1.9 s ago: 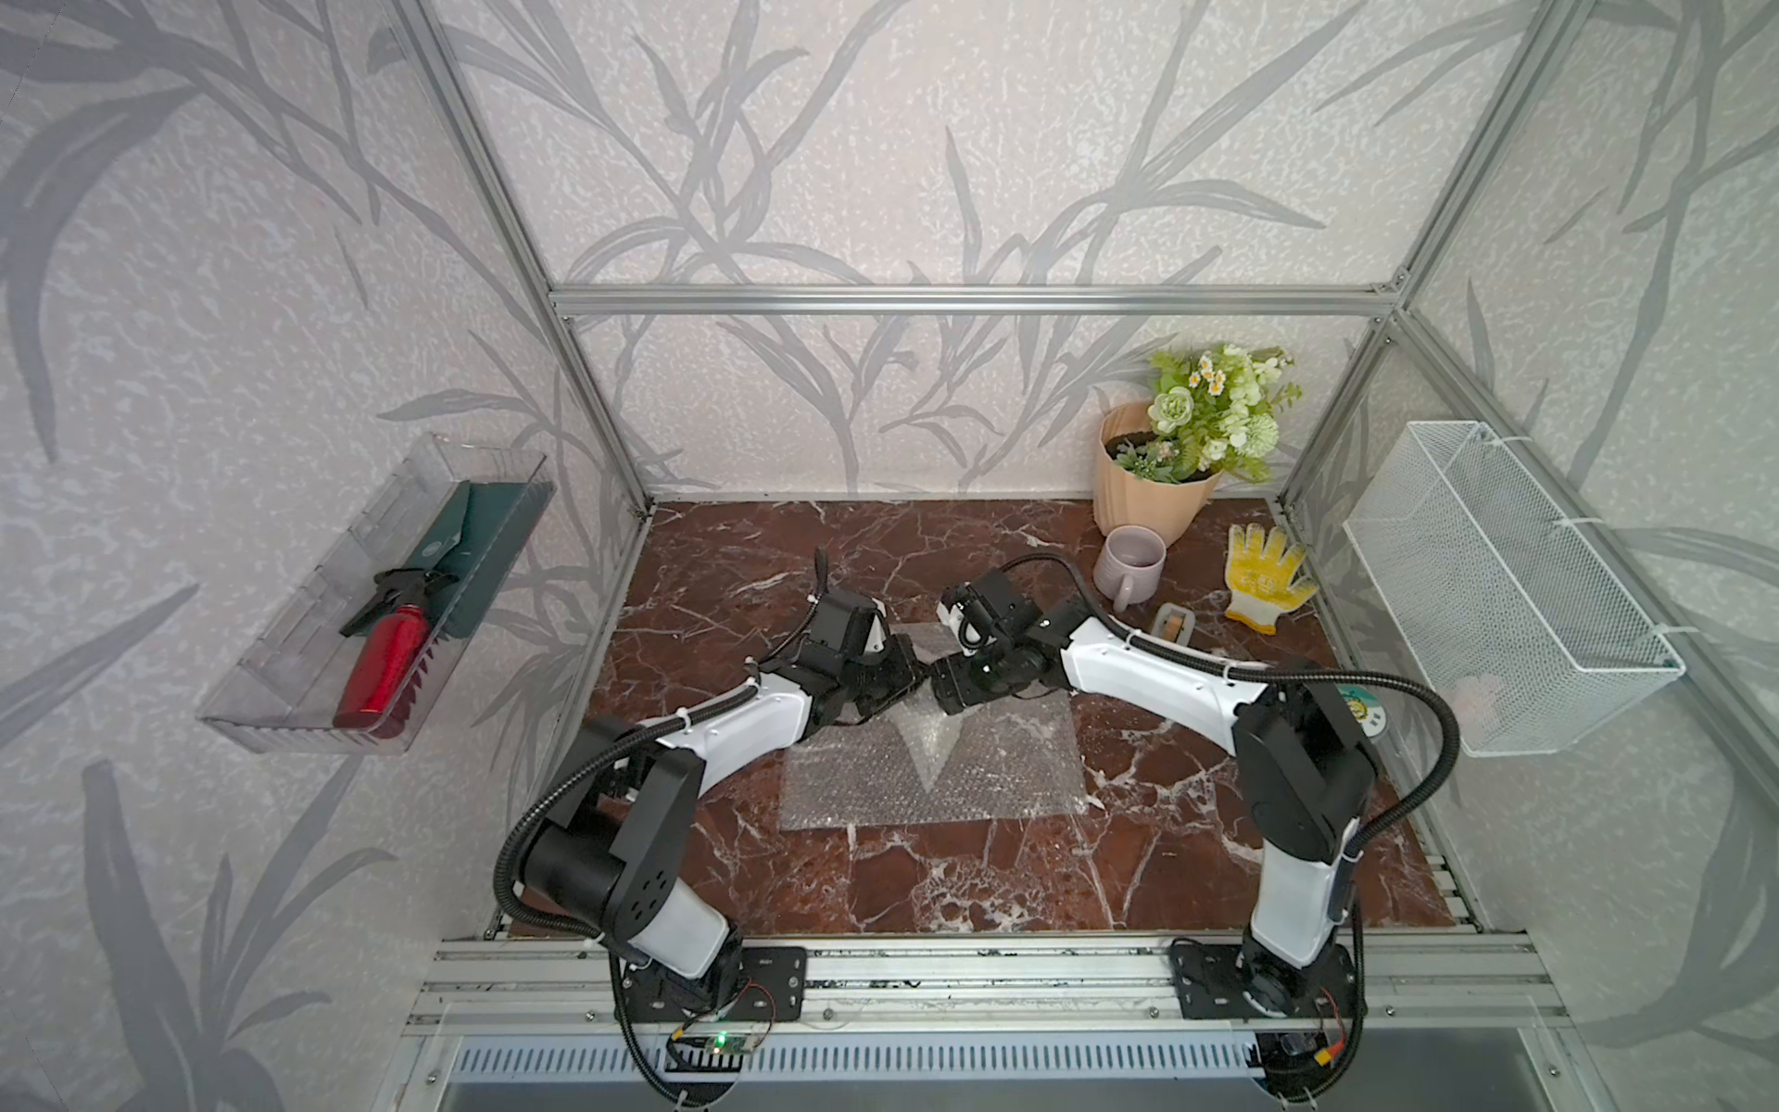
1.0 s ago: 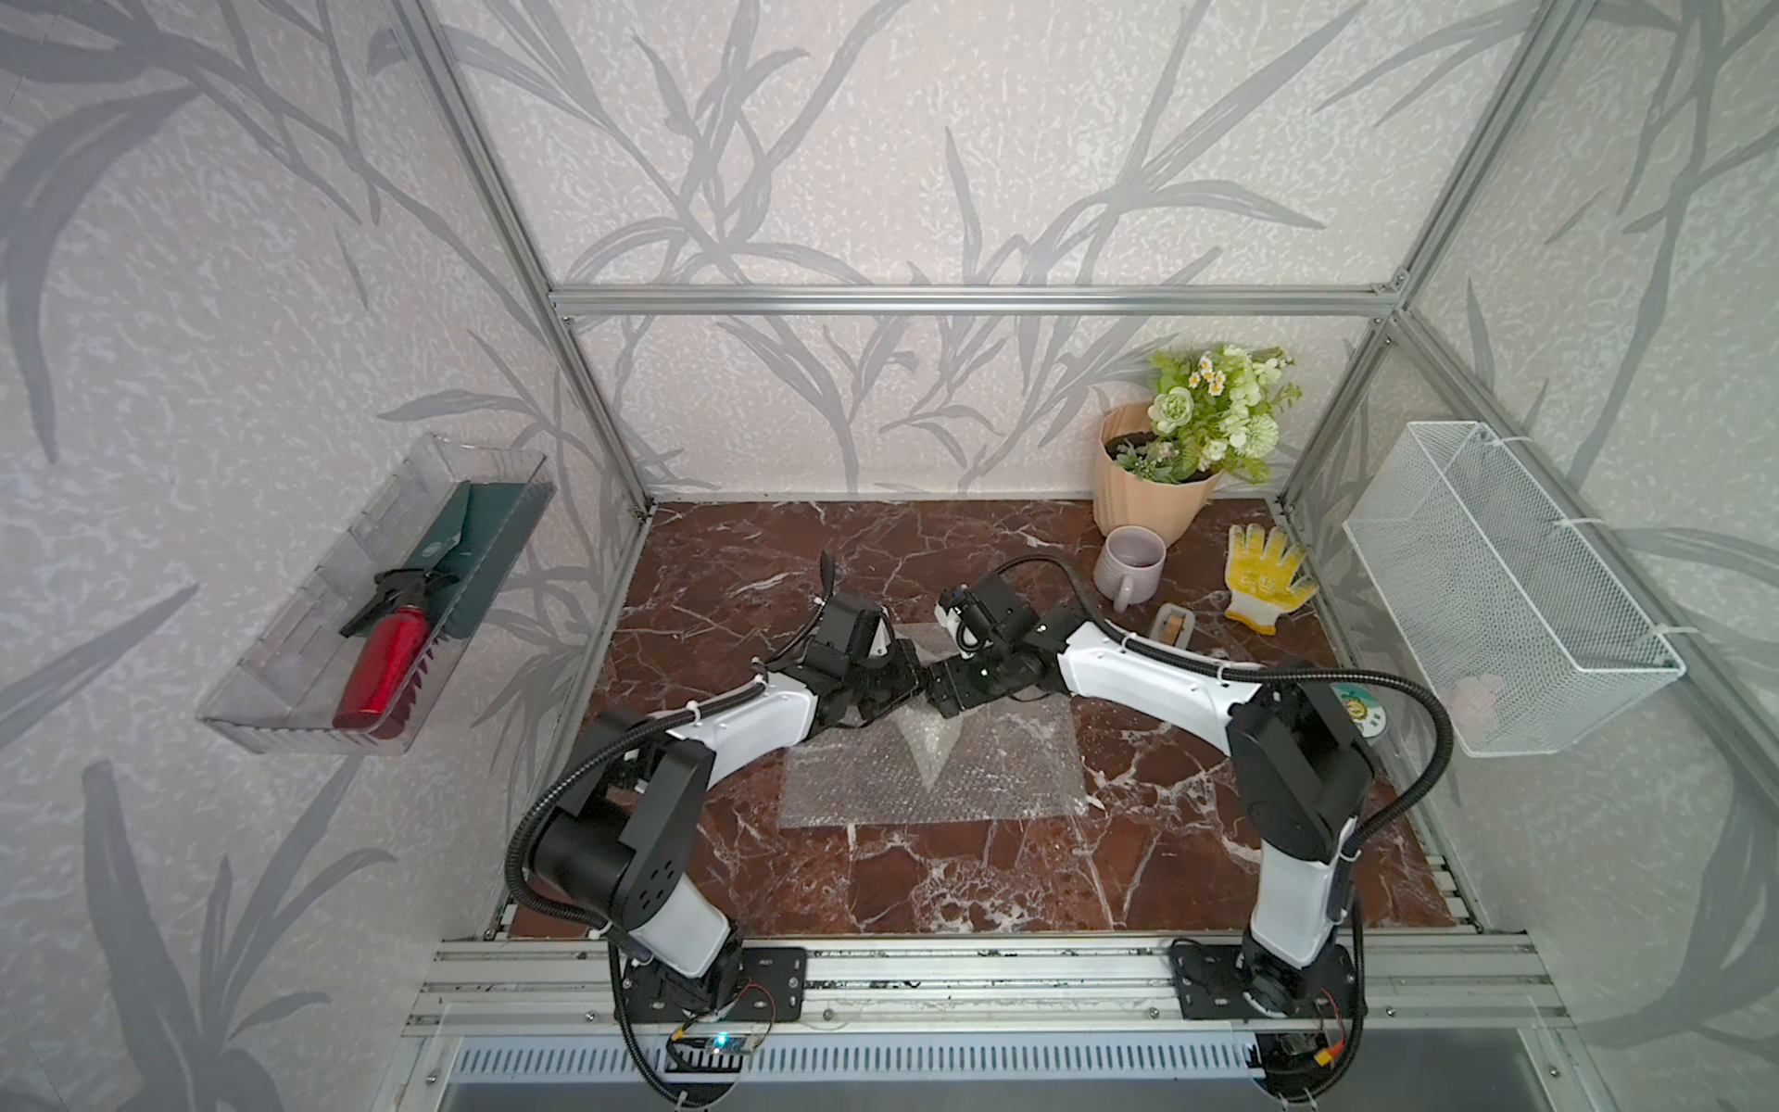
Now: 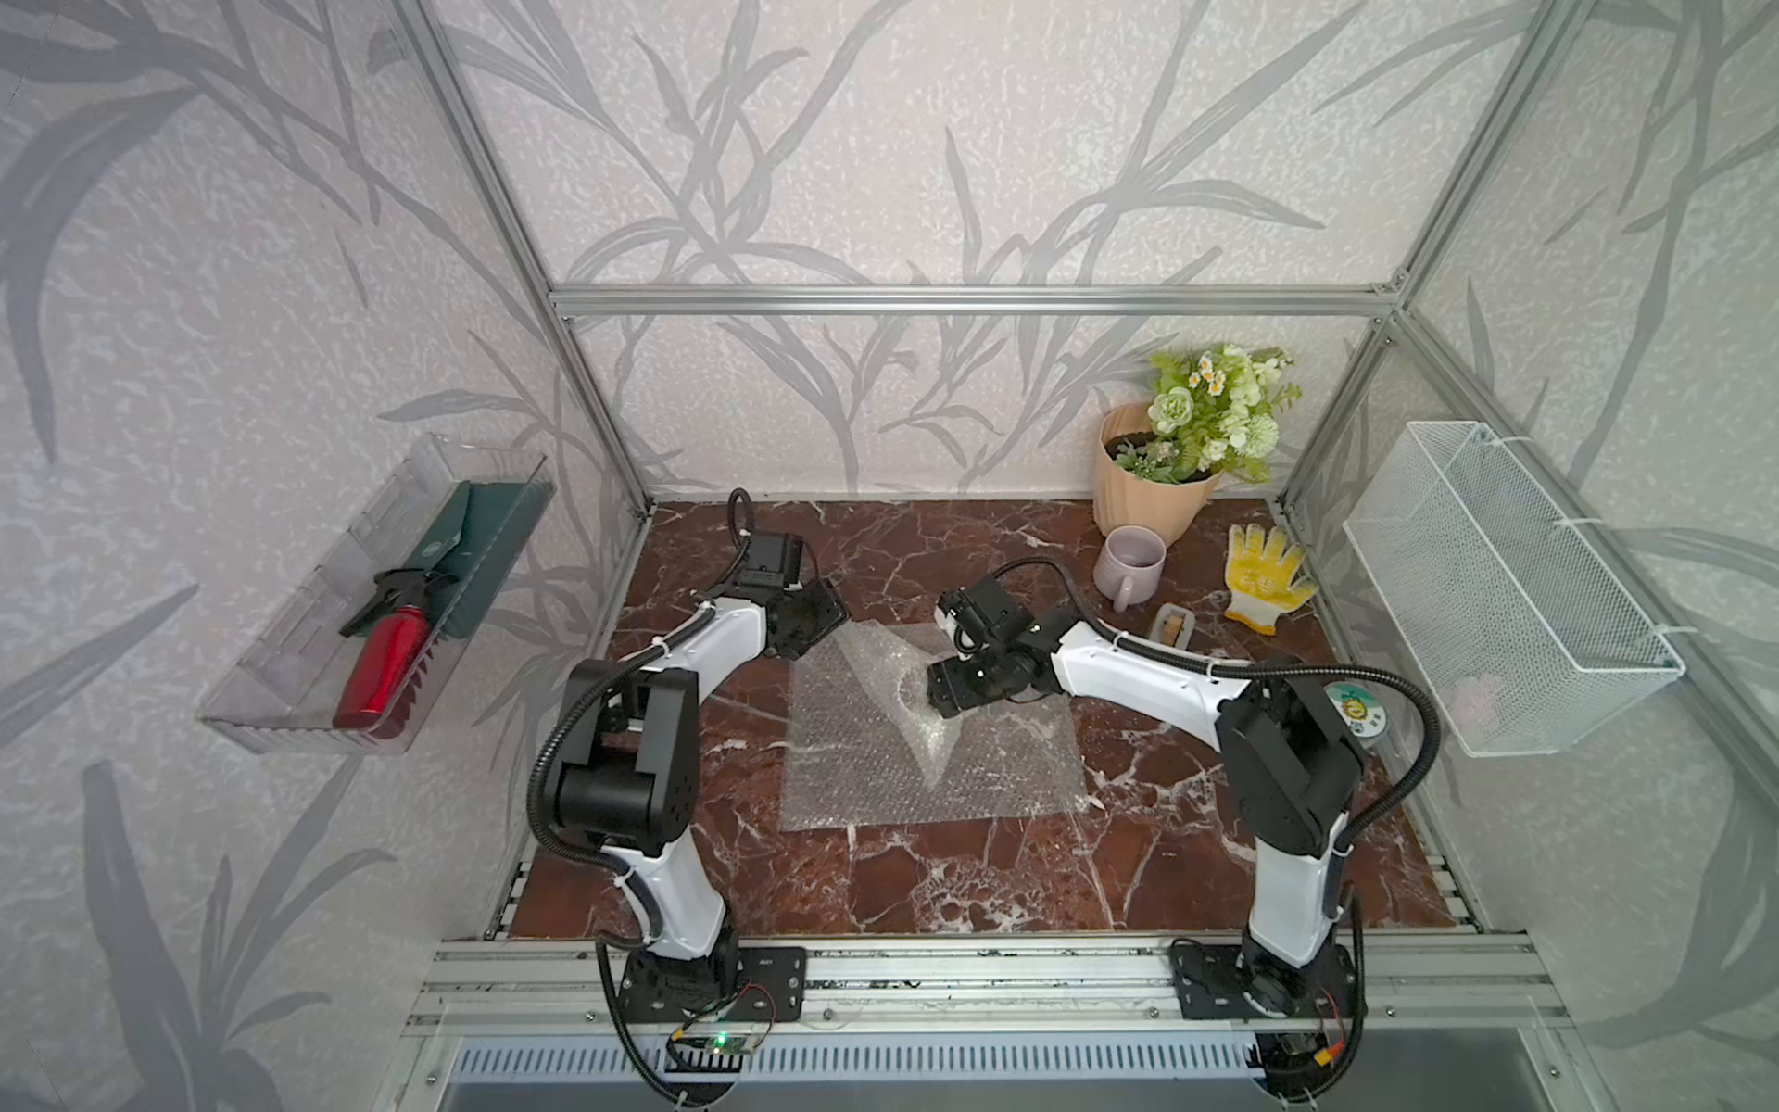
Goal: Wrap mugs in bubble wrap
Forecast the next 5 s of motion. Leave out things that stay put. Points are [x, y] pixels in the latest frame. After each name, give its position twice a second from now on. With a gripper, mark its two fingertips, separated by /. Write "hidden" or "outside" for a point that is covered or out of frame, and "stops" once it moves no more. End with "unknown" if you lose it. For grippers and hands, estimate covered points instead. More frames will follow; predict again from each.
robot's left gripper: [820, 632]/[849, 609] [833, 618]/[837, 614] [854, 617]/[855, 616] [914, 659]/[914, 658] [926, 703]/[927, 703] [935, 698]/[936, 698] [938, 701]/[939, 700] [941, 699]/[942, 699] [927, 690]/[945, 684] [874, 709]/[927, 678] [896, 722]/[935, 700]

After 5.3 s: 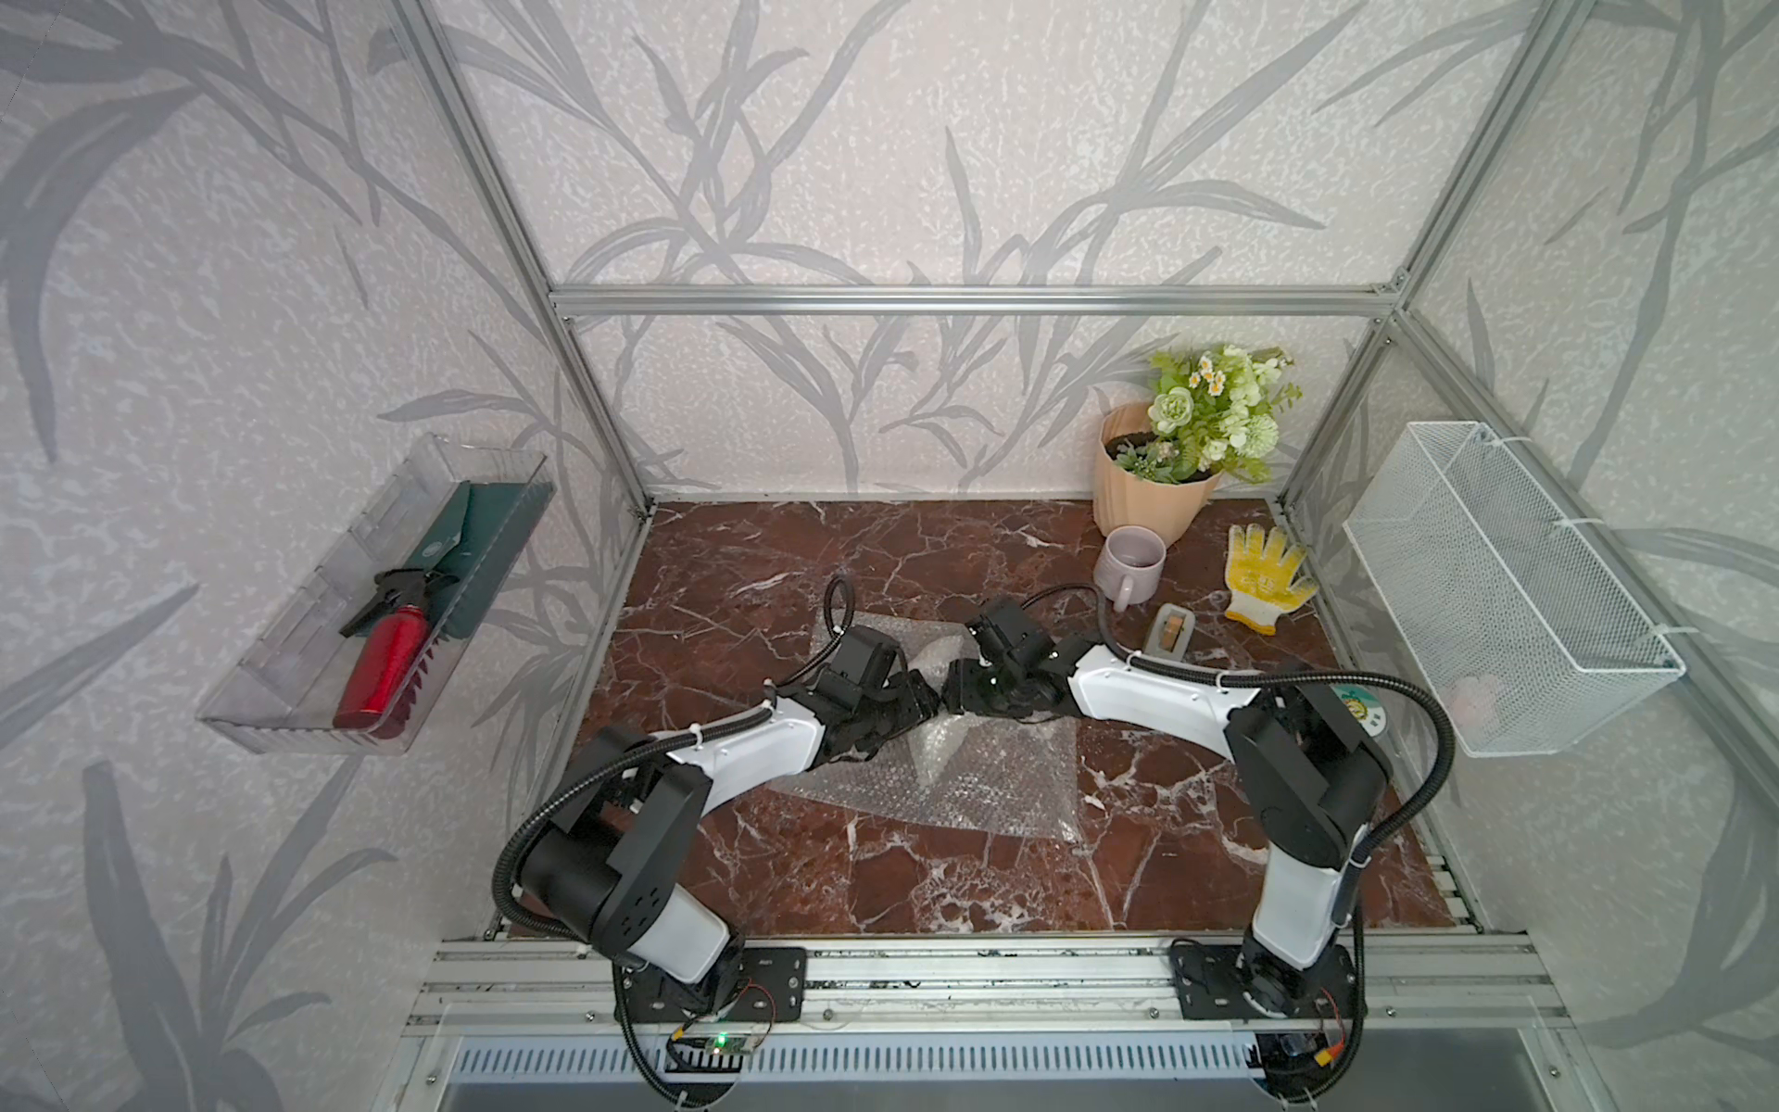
robot's right gripper: [941, 698]/[978, 701] [1026, 672]/[1067, 674] [1158, 652]/[1185, 668] [1166, 646]/[1180, 659] [1159, 640]/[1168, 651] [1161, 646]/[1162, 647] [1159, 626]/[1159, 627] [1157, 640]/[1157, 641] [1150, 669]/[1150, 670] [1141, 685]/[1142, 686] [1139, 698]/[1140, 699]

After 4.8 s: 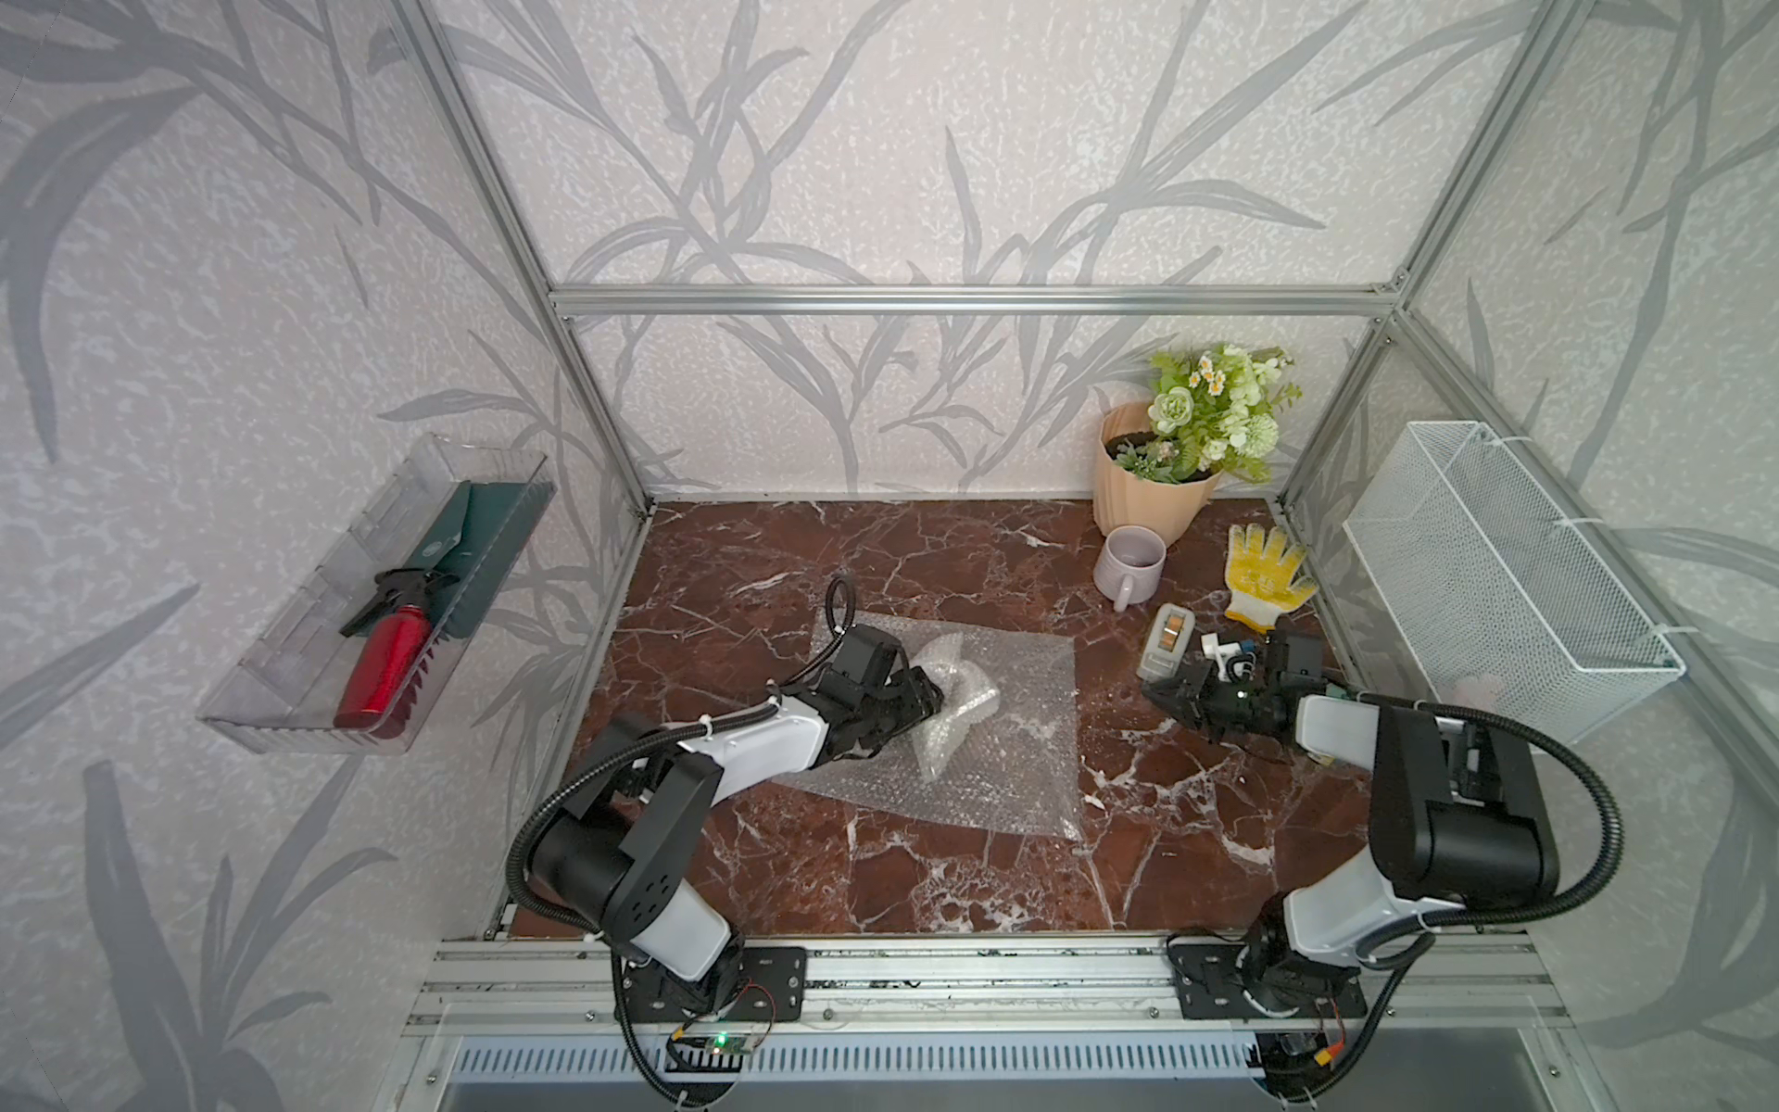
robot's right gripper: [1141, 692]/[1142, 693] [1141, 706]/[1142, 707] [1146, 713]/[1146, 714] [1149, 724]/[1150, 725] [1140, 702]/[1142, 703] [1060, 666]/[1062, 666] [962, 666]/[963, 666] [950, 677]/[951, 677] [955, 693]/[956, 693] stops

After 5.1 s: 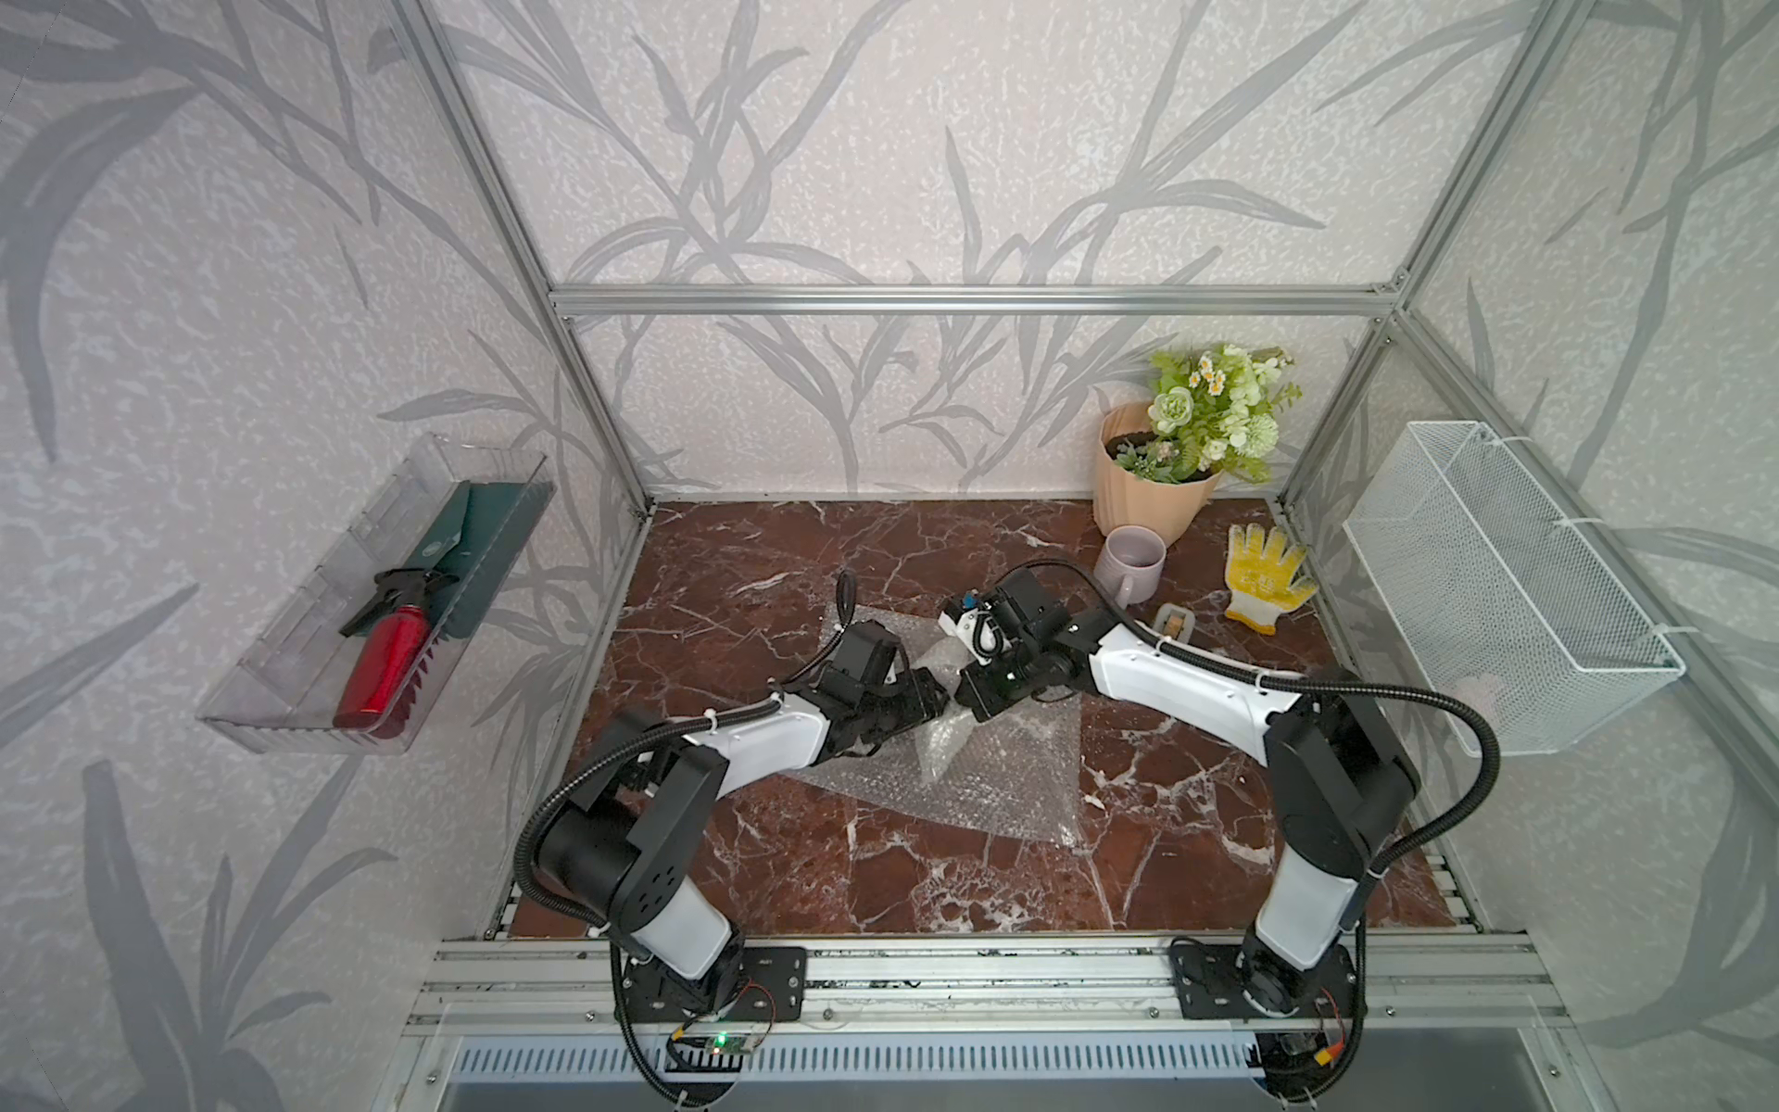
robot's right gripper: [960, 698]/[961, 698] [958, 697]/[966, 692] [958, 685]/[970, 678] [967, 678]/[997, 660] [962, 689]/[999, 668] [954, 694]/[990, 674] stops

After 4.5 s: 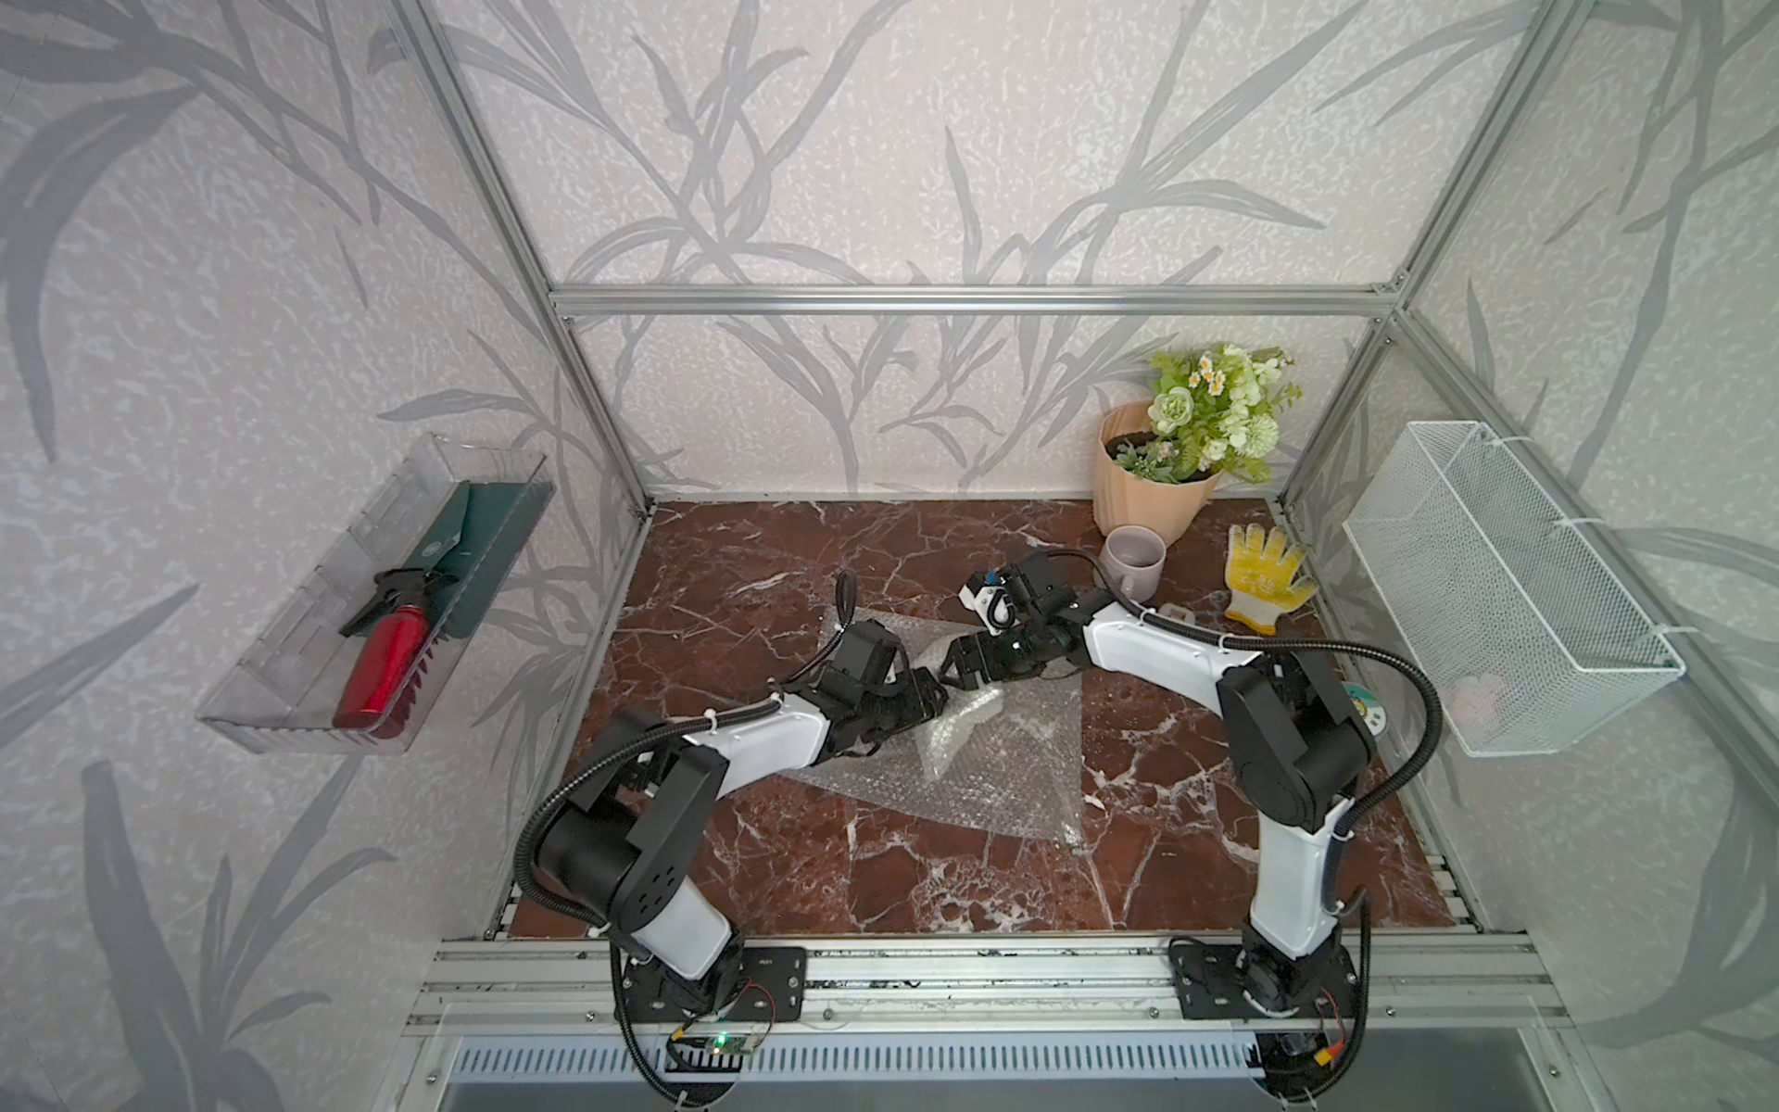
robot's right gripper: [942, 674]/[985, 667] [940, 670]/[981, 669] [939, 658]/[985, 659] [949, 646]/[999, 644] [955, 659]/[998, 646] [949, 664]/[950, 663] [937, 678]/[938, 678] [926, 666]/[927, 666] [943, 671]/[944, 671] [945, 697]/[946, 697] [948, 704]/[950, 703]

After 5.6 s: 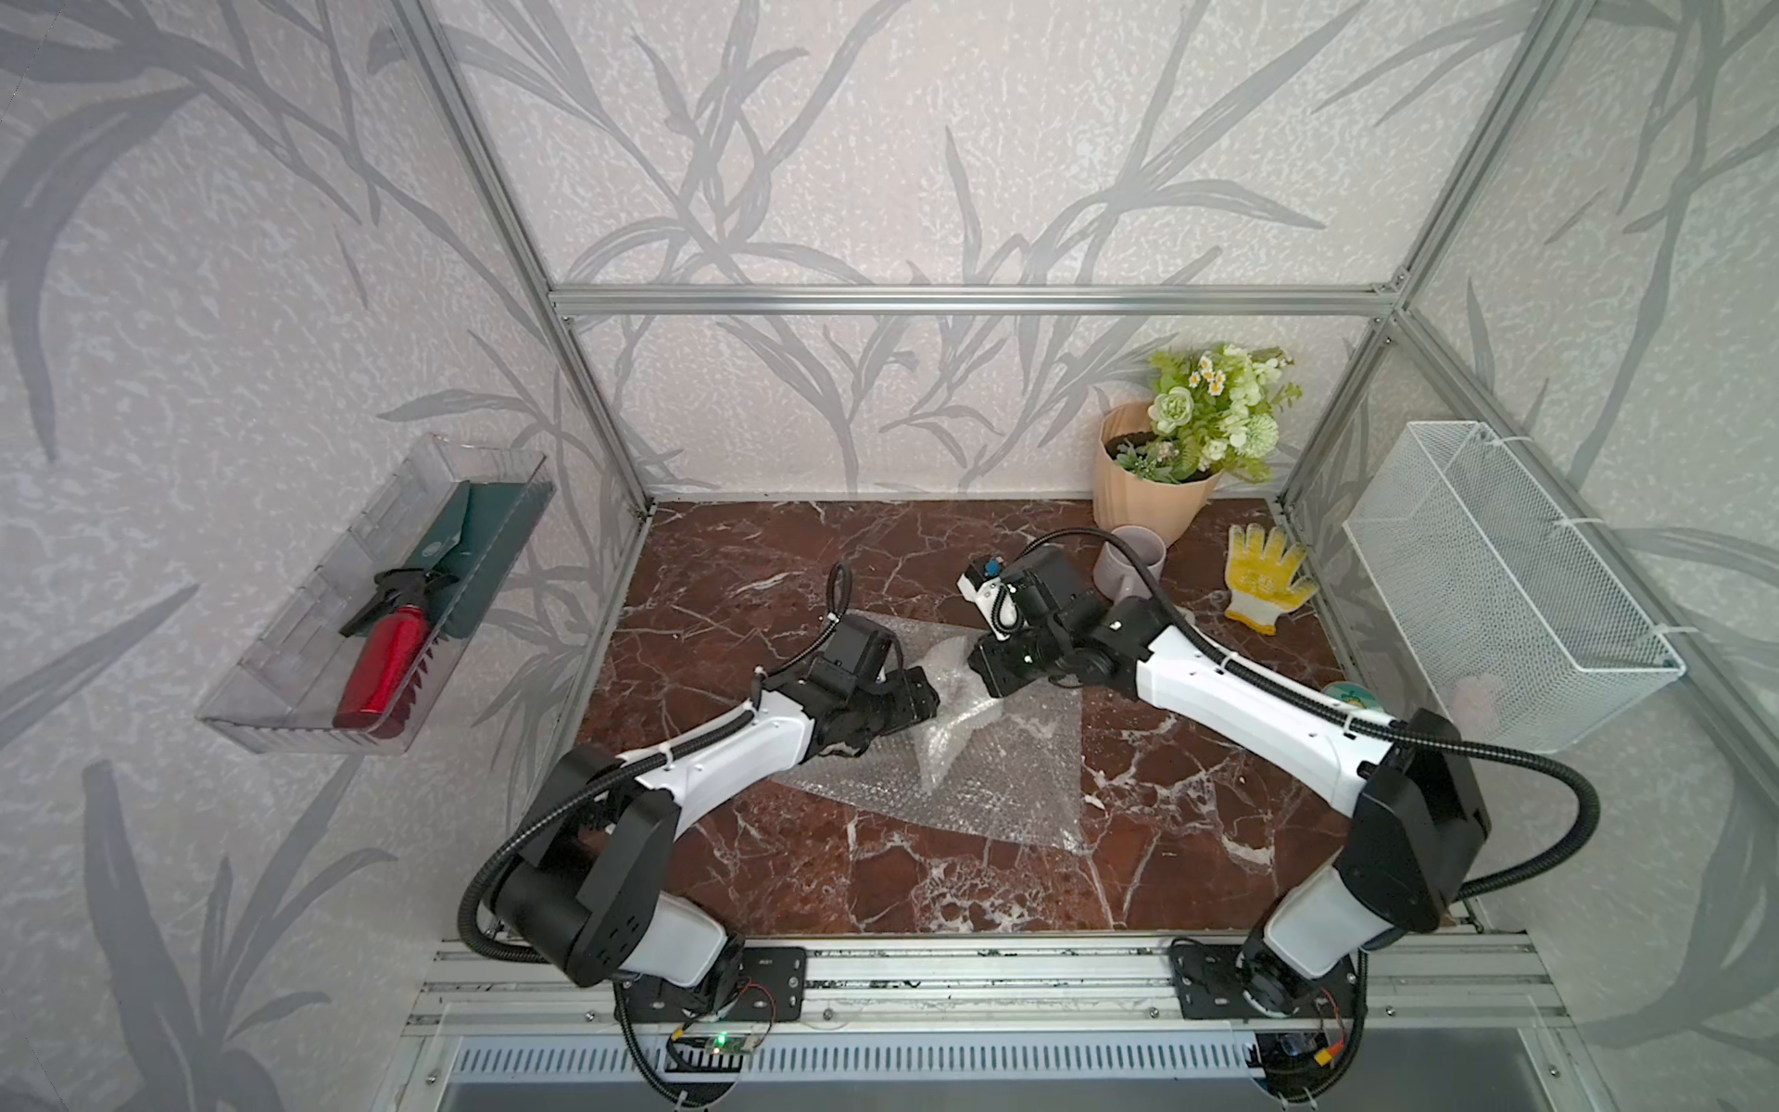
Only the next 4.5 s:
bubble-wrapped mug: [953, 703] [953, 703] [946, 699] [941, 700] [946, 696] [953, 695] [954, 692] [956, 676] [933, 605] [873, 525]
robot's left gripper: [890, 718]/[937, 699] [870, 708]/[930, 691] [872, 689]/[934, 674] [875, 686]/[934, 670] [877, 678]/[944, 665] [904, 751]/[971, 754] [923, 737]/[956, 741] [931, 733]/[940, 734] [921, 637]/[930, 638] [851, 552]/[859, 553]
robot's right gripper: [970, 663]/[975, 661] [971, 672]/[987, 666] [947, 695]/[996, 680] [955, 703]/[994, 693] [1016, 656]/[1064, 653] [1077, 661]/[1123, 671] [1074, 666]/[1118, 676] stops

